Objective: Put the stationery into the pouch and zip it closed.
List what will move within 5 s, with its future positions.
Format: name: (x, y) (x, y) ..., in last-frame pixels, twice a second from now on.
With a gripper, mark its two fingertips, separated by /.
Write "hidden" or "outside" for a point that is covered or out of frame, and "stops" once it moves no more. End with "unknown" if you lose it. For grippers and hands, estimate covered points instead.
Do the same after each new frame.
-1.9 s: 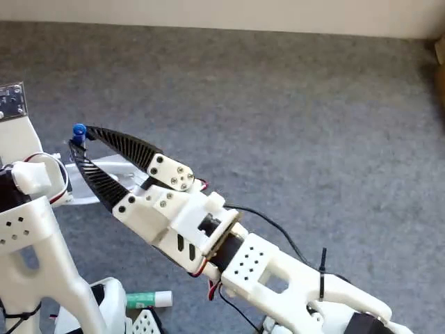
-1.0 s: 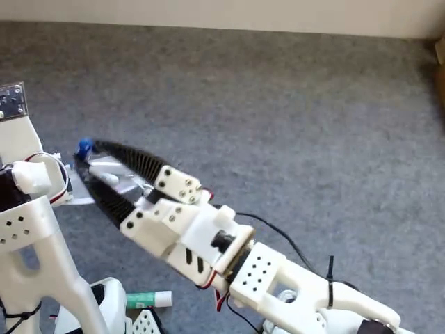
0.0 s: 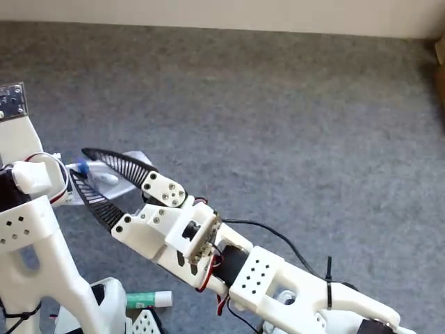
right gripper: (70, 169)/(82, 150) (70, 168)/(86, 143) (106, 148)/(122, 128) (138, 147)/(154, 131) (165, 197)/(183, 183) (159, 232)/(173, 216) (157, 258)/(175, 244) (154, 284)/(175, 269) (149, 300)/(168, 282) (150, 307)/(165, 287) (150, 308)/(162, 290)

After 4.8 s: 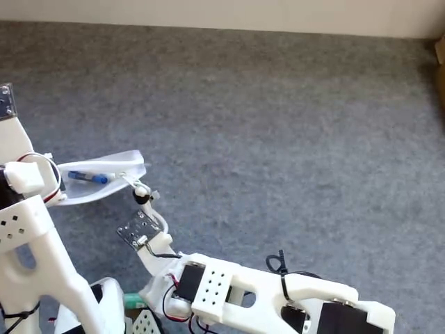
blue pen: (88, 177) (83, 178) (79, 178) (75, 178) stops
green and white glue stick: (147, 300) (146, 298) (144, 297) (143, 295) (145, 292) (152, 280) (186, 235) (205, 207) (210, 203) (210, 205) hidden
translucent white zipper pouch: (100, 177) (95, 178) (90, 178) (86, 178) stops
coiled white cable with black strap: (152, 211) (147, 211) (143, 210) (138, 210) stops
left gripper: (65, 180)/(66, 186) (60, 181)/(62, 188) (56, 183)/(58, 189) (51, 184)/(54, 190) stops
right gripper: (151, 308)/(163, 289) (150, 308)/(161, 290) (148, 307)/(158, 291) (147, 306)/(156, 292) (150, 304)/(159, 291) (156, 294)/(166, 280) (189, 250)/(201, 239) (207, 225)/(220, 215) (212, 222)/(225, 213) (212, 222)/(225, 213) (208, 223)/(226, 211)

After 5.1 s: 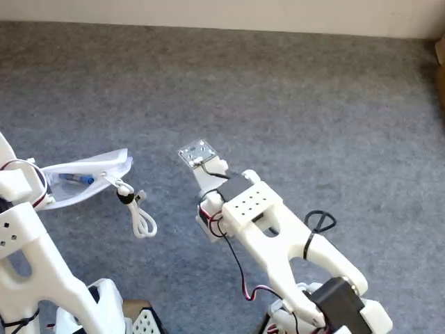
blue pen: (75, 178) (76, 179) (76, 179) (77, 180) (79, 179) (81, 179) (83, 179) stops
green and white glue stick: hidden hidden hidden hidden (211, 221) (193, 213) (177, 203) (162, 186) (148, 170) (133, 156) (111, 150)
translucent white zipper pouch: (86, 178) (86, 179) (86, 179) (86, 180) (88, 180) (91, 179) (94, 179) stops
coiled white cable with black strap: (138, 210) (138, 211) (138, 212) (139, 214) (140, 214) (143, 214) (146, 214) (147, 214) (148, 214) (150, 215) (154, 217)
left gripper: (51, 184)/(54, 190) (52, 185)/(54, 191) (52, 187)/(54, 193) (53, 188)/(55, 194) (56, 187)/(57, 193) (59, 186)/(60, 193) (61, 186)/(63, 192) stops
right gripper: (207, 223)/(226, 210) (206, 223)/(225, 209) (204, 222)/(223, 208) (203, 219)/(219, 207) (197, 217)/(210, 206) (179, 212)/(194, 200) (161, 204)/(179, 192) (146, 186)/(168, 172) (130, 167)/(156, 153) (114, 151)/(141, 136) (92, 146)/(111, 132)

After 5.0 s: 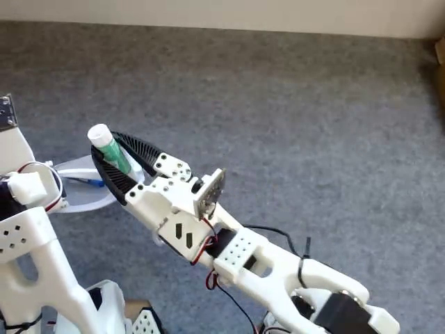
blue pen: (85, 181) (85, 180) (85, 180) (85, 180) (85, 180) (85, 180) (85, 180) (85, 180) (85, 177) (130, 177) (157, 180)
green and white glue stick: (111, 150) (121, 158) (131, 167) (209, 171) (241, 219) (252, 241) hidden hidden (246, 242) (251, 236) (274, 220)
translucent white zipper pouch: (97, 180) (97, 180) (97, 179) (97, 178) (97, 178) (97, 178) (97, 178) (97, 178) (98, 177) (145, 180) (172, 180)
coiled white cable with black strap: (154, 217) (153, 216) (152, 215) (152, 214) (151, 214) (151, 214) (151, 214) (151, 214) (152, 214) (203, 213) (210, 222)
left gripper: (64, 186)/(65, 192) (64, 186)/(65, 192) (64, 186)/(65, 193) (64, 186)/(65, 193) (64, 186)/(65, 193) (64, 186)/(65, 193) (64, 186)/(65, 193) (64, 186)/(65, 193) (65, 184)/(67, 191) (108, 177)/(108, 183) (134, 172)/(133, 178)
right gripper: (92, 146)/(111, 132) (103, 155)/(123, 141) (114, 164)/(134, 149) (194, 169)/(213, 159) (229, 223)/(245, 212) (240, 241)/(256, 232) (239, 249)/(258, 235) (240, 251)/(259, 236) (239, 246)/(254, 237) (242, 240)/(257, 231) (264, 223)/(281, 218)

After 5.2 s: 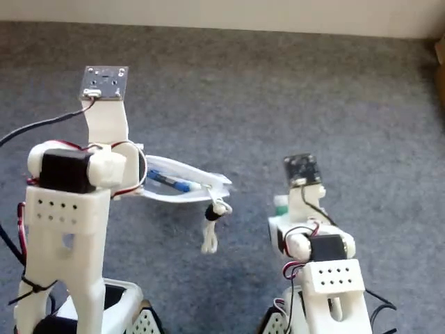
green and white glue stick: (283, 214) (261, 165) (219, 144) (195, 149) (171, 154) (162, 164) (157, 176) stops
translucent white zipper pouch: (182, 180) (174, 176) (170, 173) (172, 174) (174, 174) (174, 175) stops
coiled white cable with black strap: (213, 225) (209, 227) (207, 225) hidden hidden hidden (210, 223) (214, 224) (222, 218) (230, 213) (230, 214)
left gripper: (144, 170)/(143, 177) (138, 167)/(137, 173) (134, 166)/(133, 172) (135, 166)/(135, 173) (137, 167)/(136, 173) (137, 167)/(136, 174) (137, 168)/(136, 174) (137, 168)/(136, 174) stops
right gripper: (273, 216)/(291, 213) (248, 172)/(271, 169) (206, 150)/(231, 142) (181, 152)/(206, 143) (156, 155)/(182, 144) (159, 163)/(185, 144) (168, 171)/(195, 145) (194, 193)/(221, 166) (200, 196)/(223, 176) (201, 195)/(220, 181) (203, 197)/(224, 181)

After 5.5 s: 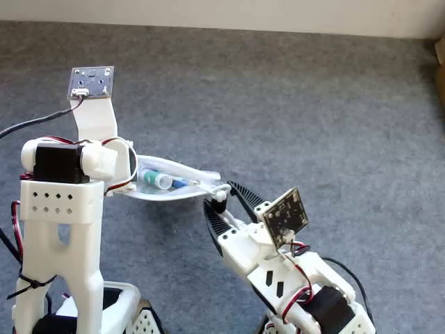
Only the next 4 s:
green and white glue stick: (156, 179) (156, 179) (157, 175) (178, 161) (217, 148) hidden hidden hidden (268, 179)
translucent white zipper pouch: (172, 179) (172, 179) (172, 179) (189, 176) (231, 177) (263, 197) (262, 193) (264, 193) (266, 186)
coiled white cable with black strap: (231, 216) (230, 220) (227, 233) (224, 250) (224, 252) (226, 251) (238, 243) (250, 244) (266, 235)
left gripper: (135, 170)/(134, 177) (135, 170)/(134, 177) (135, 167)/(134, 173) (162, 164)/(159, 170) (219, 174)/(215, 178) (233, 191)/(230, 197) (214, 187)/(212, 193) (212, 191)/(209, 197) (226, 184)/(224, 191)
right gripper: (205, 200)/(228, 182) (207, 206)/(228, 195) (205, 222)/(223, 212) (200, 240)/(216, 227) (199, 242)/(218, 229) (201, 240)/(219, 226) (213, 229)/(232, 219) (225, 230)/(245, 220) (241, 218)/(263, 209)

